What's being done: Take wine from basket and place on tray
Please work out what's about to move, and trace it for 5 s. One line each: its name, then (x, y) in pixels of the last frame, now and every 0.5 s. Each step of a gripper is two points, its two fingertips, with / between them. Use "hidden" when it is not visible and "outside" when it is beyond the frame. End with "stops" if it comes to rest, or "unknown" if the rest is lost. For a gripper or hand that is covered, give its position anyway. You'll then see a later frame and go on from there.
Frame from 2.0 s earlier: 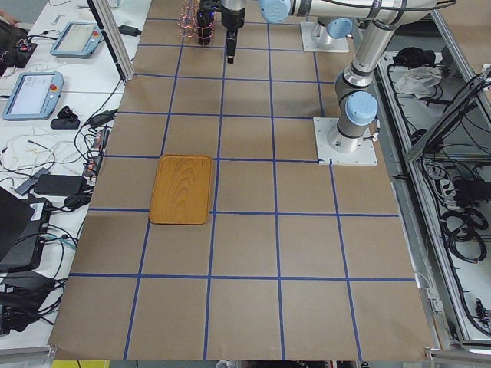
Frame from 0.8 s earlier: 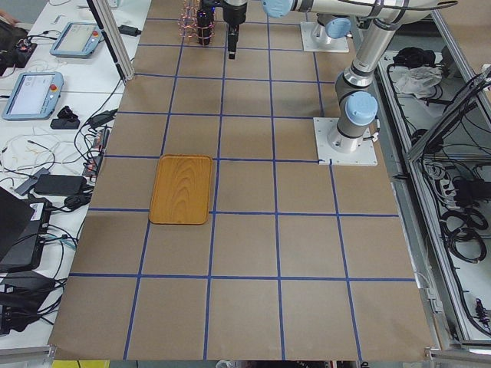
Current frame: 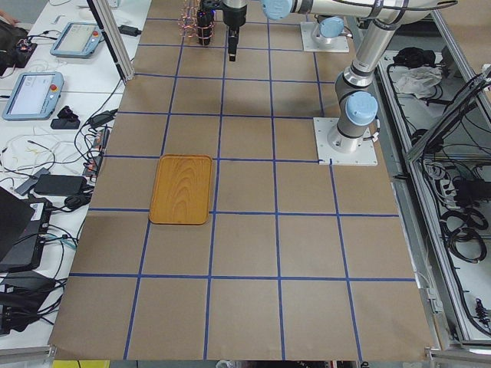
dark wine bottle: (205, 17) (205, 16) (205, 14) (205, 11) (206, 5) (216, 7) (226, 17) (236, 40) (238, 53) (239, 66) (240, 73)
robot's right gripper: outside outside outside outside outside outside outside (236, 30)/(238, 26) (240, 47)/(241, 42) (239, 51)/(241, 47) (240, 52)/(242, 48)

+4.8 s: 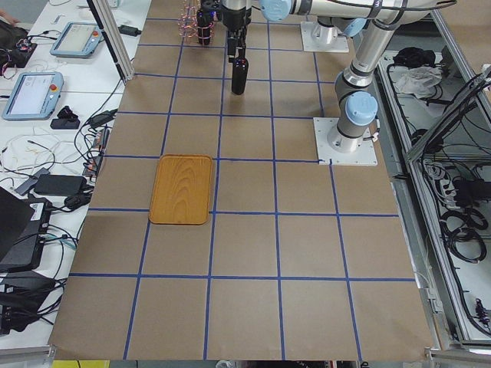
dark wine bottle: (240, 73) (240, 73) (239, 73) (239, 74) (239, 74) (239, 74) (239, 74) (239, 74) (239, 74) (235, 74) (230, 78)
robot's left gripper: (232, 63)/(233, 48) (231, 63)/(232, 48) (231, 64)/(233, 49) (234, 57)/(235, 43) (238, 47)/(239, 32) (241, 55)/(241, 41) (241, 57)/(242, 48) (239, 58)/(240, 50) (236, 58)/(237, 51) (237, 58)/(237, 53) (228, 58)/(229, 53)
robot's right gripper: (240, 52)/(241, 47) (239, 52)/(242, 43) (236, 30)/(240, 19) outside outside outside outside stops

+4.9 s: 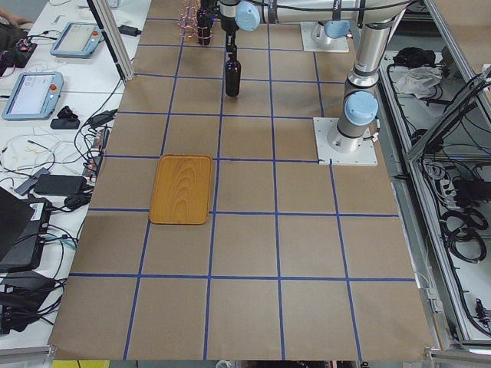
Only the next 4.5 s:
dark wine bottle: (232, 74) (217, 94) (201, 114) (185, 133) (177, 162) (175, 171) stops
robot's left gripper: (231, 58)/(232, 53) (212, 66)/(214, 61) (192, 89)/(194, 83) (180, 119)/(183, 112) (173, 147)/(177, 140) (171, 156)/(174, 149) (172, 157)/(176, 150) (172, 158)/(178, 147) (181, 137)/(190, 116) (207, 84)/(208, 66)

